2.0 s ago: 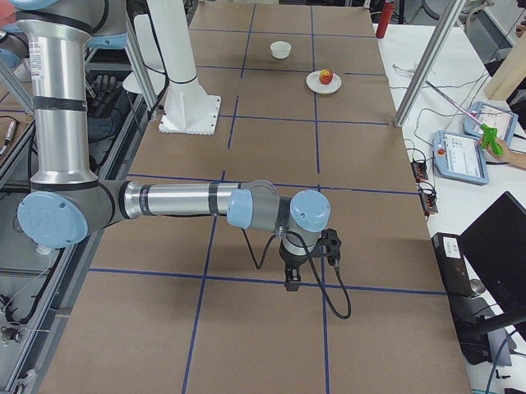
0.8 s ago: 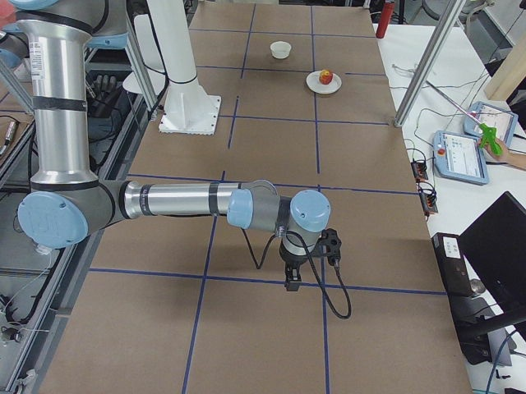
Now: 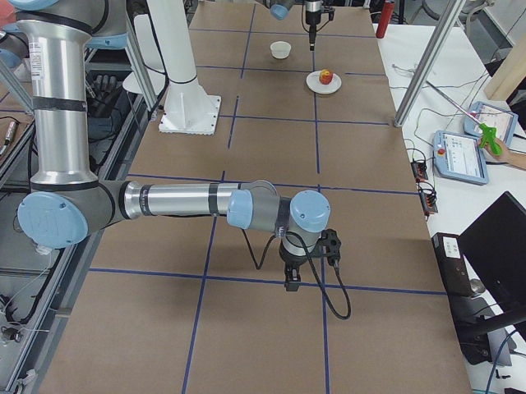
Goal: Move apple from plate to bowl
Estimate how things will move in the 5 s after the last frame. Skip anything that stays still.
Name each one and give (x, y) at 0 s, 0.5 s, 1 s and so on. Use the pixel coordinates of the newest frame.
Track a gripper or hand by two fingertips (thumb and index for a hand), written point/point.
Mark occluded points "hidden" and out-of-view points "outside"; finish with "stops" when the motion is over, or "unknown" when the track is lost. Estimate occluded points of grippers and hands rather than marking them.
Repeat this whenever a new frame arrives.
red-yellow apple: (325, 77) (325, 77) (325, 77) (325, 77) (325, 77) (325, 77) (327, 70) (329, 52) (316, 43) (302, 35) (291, 33)
robot's left gripper: (309, 46)/(308, 53) (318, 62)/(318, 71) (323, 68)/(323, 77) (323, 71)/(324, 80) (321, 75)/(321, 84) (322, 76)/(322, 85) (324, 74)/(325, 81) (325, 50)/(325, 57) (304, 34)/(302, 40) (293, 33)/(292, 38) (288, 37)/(287, 42)

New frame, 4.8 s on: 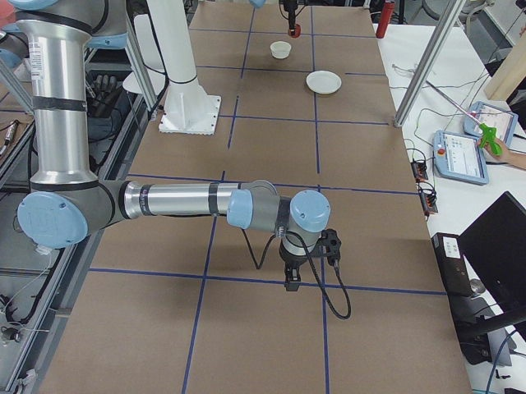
red-yellow apple: (294, 30) (285, 38) (282, 42) (280, 44) stops
human hand: (486, 147)/(495, 139) (501, 147)/(504, 137) outside outside outside outside outside outside outside outside outside
robot's left gripper: (291, 34)/(290, 40) (282, 41)/(282, 46) (277, 45)/(277, 50) (277, 47)/(276, 52) (277, 45)/(276, 52) (277, 43)/(276, 48) (287, 23)/(284, 28) (295, 3)/(290, 10) outside outside outside

